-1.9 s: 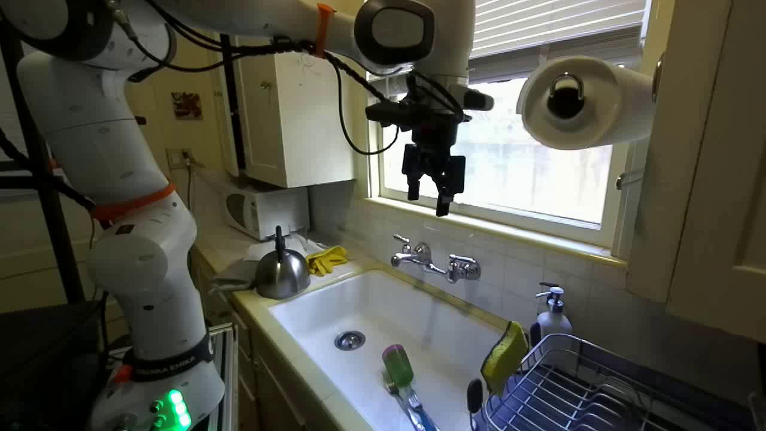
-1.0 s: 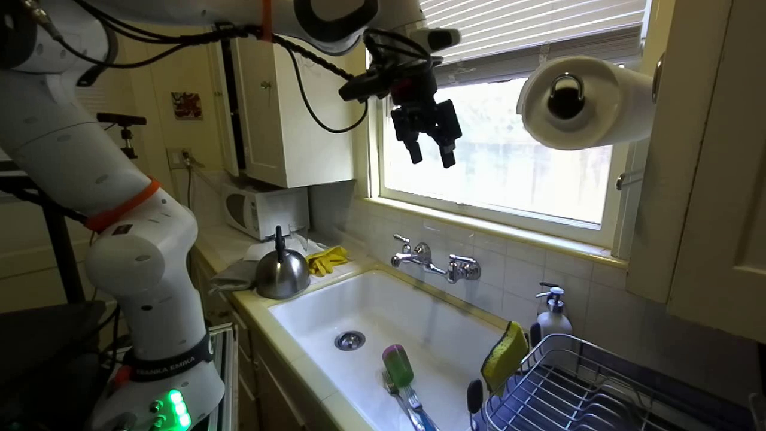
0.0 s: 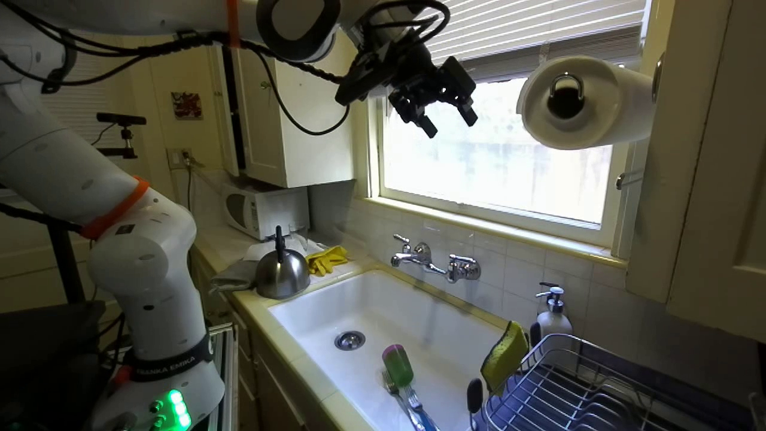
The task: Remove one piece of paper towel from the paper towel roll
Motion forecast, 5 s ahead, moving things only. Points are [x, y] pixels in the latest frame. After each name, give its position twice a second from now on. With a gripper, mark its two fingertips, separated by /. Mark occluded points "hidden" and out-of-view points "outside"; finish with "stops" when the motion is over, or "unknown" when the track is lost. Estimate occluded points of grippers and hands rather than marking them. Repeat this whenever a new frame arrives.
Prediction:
white paper towel sheet: [574, 86] [574, 86] [574, 86] [574, 86] [574, 86] [574, 86] [571, 85] [564, 91] [556, 98] [550, 118] [544, 144]
gripper: [473, 123]/[436, 136] [475, 110]/[443, 125] [487, 78]/[458, 97] [495, 90]/[468, 103] [506, 100]/[478, 108] [517, 105]/[492, 110] [520, 108]/[512, 109] [515, 109]/[514, 109] [512, 140]/[512, 140] [504, 177]/[503, 177] [480, 232]/[480, 231]

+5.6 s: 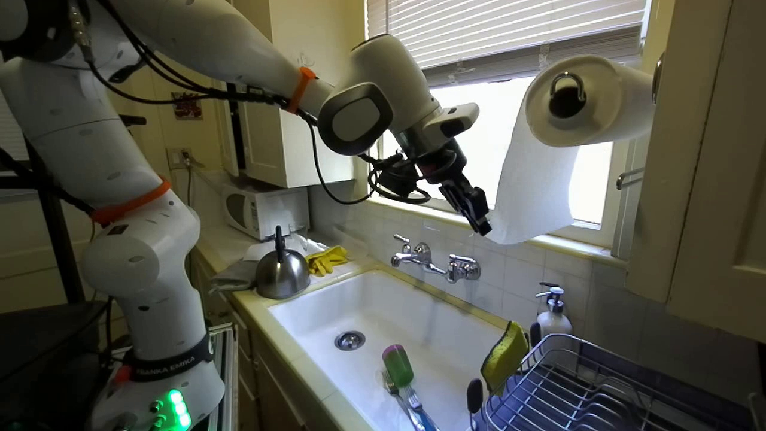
white paper towel sheet: [537, 175] [556, 185] [554, 186] [550, 184] [550, 184] [551, 184] [552, 184] [551, 182] [553, 175] [548, 161] [559, 155]
gripper: [486, 232]/[480, 229] [480, 199]/[461, 196] [455, 161]/[429, 167] [461, 147]/[436, 156] [479, 135]/[456, 143] [499, 164]/[475, 163] [521, 173]/[501, 171] [524, 166]/[520, 166] [535, 153]/[535, 153] [523, 149]/[523, 149] [537, 147]/[537, 147]

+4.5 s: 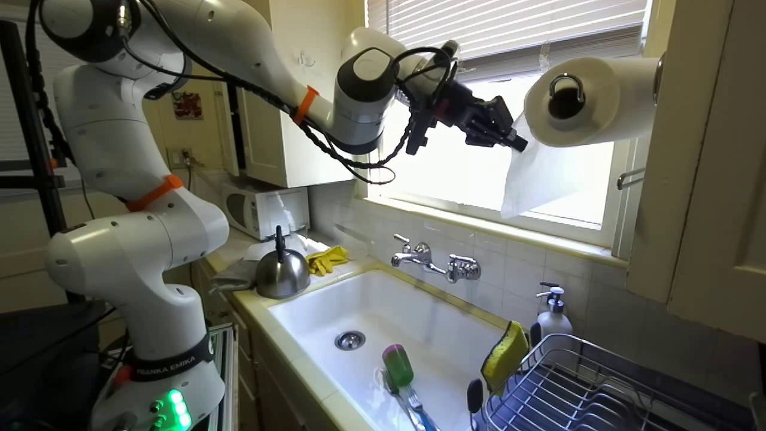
white paper towel sheet: [547, 162] [559, 155] [554, 149] [541, 142] [528, 135] [501, 160] [484, 206] [503, 227] [500, 248] [488, 255] [502, 261]
gripper: [524, 148]/[523, 148] [536, 147]/[536, 147] [537, 149]/[537, 149] [536, 157]/[536, 157] [525, 158]/[525, 158] [493, 183]/[493, 184] [484, 185]/[484, 186] [500, 173]/[499, 173] [497, 197]/[496, 197] [487, 206]/[486, 207] [511, 216]/[511, 217]

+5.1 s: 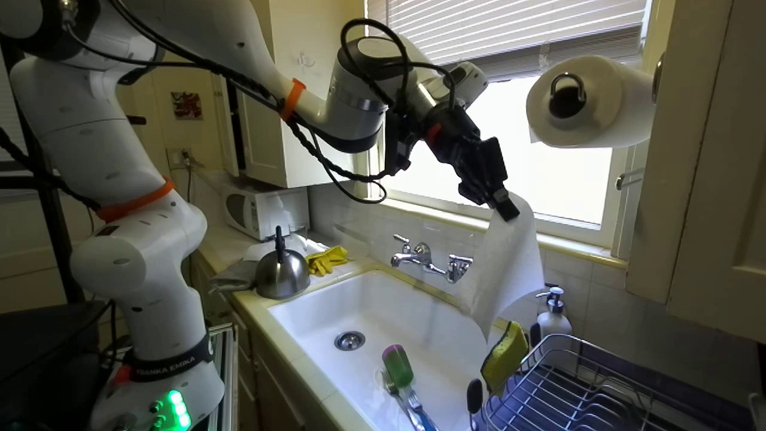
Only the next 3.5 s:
white paper towel sheet: [505, 262] [526, 283] [536, 308] [542, 284] [522, 278] [519, 335] [529, 382] [541, 400]
gripper: [515, 216]/[514, 216] [517, 202]/[517, 203] [503, 214]/[503, 215] [509, 212]/[509, 212] [501, 216]/[501, 216] [514, 302]/[514, 302] [556, 363]/[556, 362] [574, 358]/[566, 347]

